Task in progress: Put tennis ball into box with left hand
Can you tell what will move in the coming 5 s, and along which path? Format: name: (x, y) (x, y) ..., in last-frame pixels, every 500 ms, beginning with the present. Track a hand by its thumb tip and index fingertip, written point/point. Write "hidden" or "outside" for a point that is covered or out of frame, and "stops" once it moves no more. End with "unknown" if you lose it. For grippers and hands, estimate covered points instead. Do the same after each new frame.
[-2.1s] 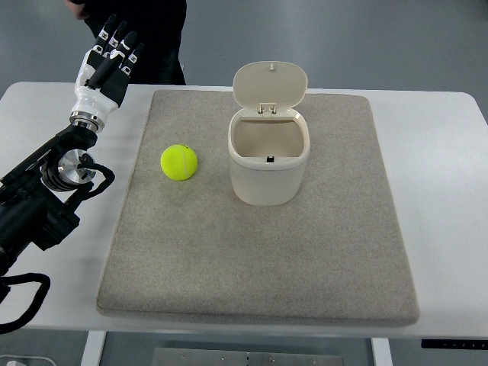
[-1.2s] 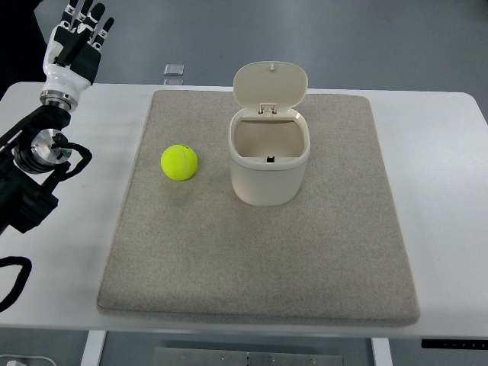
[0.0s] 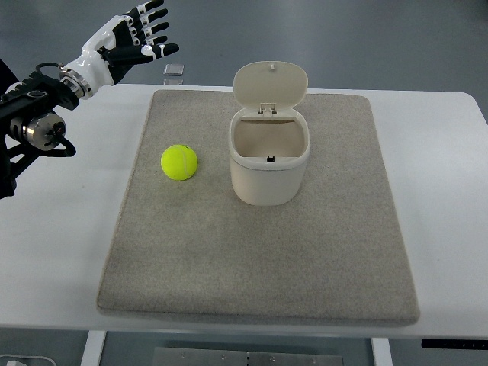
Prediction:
left black-and-white robot hand: (177, 48)/(162, 2) (169, 85)/(161, 37) (169, 105)/(170, 55) (170, 124)/(178, 73) (172, 144)/(187, 91) (178, 160)/(194, 110) (186, 165)/(204, 114) (188, 172)/(206, 121) (190, 178)/(208, 127) (191, 180)/(210, 130) (188, 185)/(210, 137)

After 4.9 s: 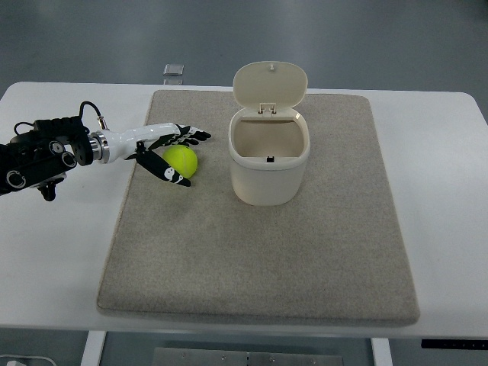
yellow tennis ball: (179, 162) (179, 162) (180, 161) (181, 161) (182, 158) (181, 143) (177, 103) (168, 48) (210, 15) (286, 7) (355, 8)
left black-and-white robot hand: (189, 185)/(210, 136) (185, 188)/(209, 141) (184, 186)/(208, 138) (186, 184)/(209, 142) (191, 176)/(204, 154) (192, 160)/(204, 139) (192, 114)/(197, 93) (185, 51)/(188, 34) (227, 14)/(232, 5) (306, 6)/(313, 2) (377, 18)/(392, 0)

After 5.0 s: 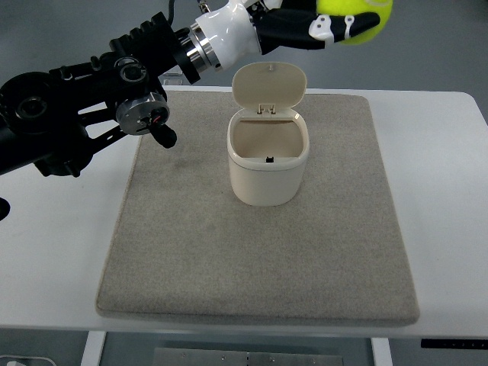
yellow tennis ball: (355, 8) (297, 86) (273, 98) (266, 108) (260, 115) (255, 117) (255, 115) (248, 156) (246, 165) stops
left black-and-white robot hand: (377, 18)/(392, 0) (314, 104)/(330, 73) (289, 115)/(302, 88) (282, 125)/(294, 99) (276, 132)/(288, 107) (272, 133)/(282, 109) (271, 131)/(286, 94) (273, 140)/(290, 87) (290, 113)/(308, 49) (242, 27)/(241, 8) (180, 2)/(156, 0)

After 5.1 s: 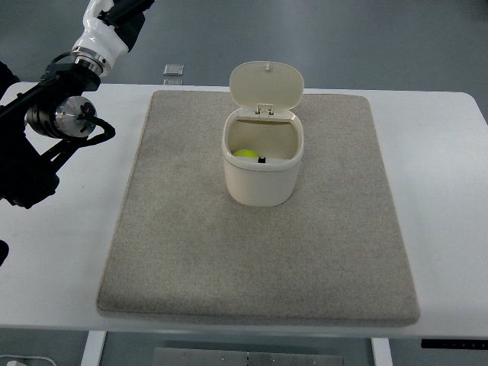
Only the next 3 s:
left black-and-white robot hand: (169, 0)/(141, 0) (109, 2)/(87, 0) (105, 10)/(87, 2) (117, 21)/(99, 10) (123, 26)/(105, 16) stops

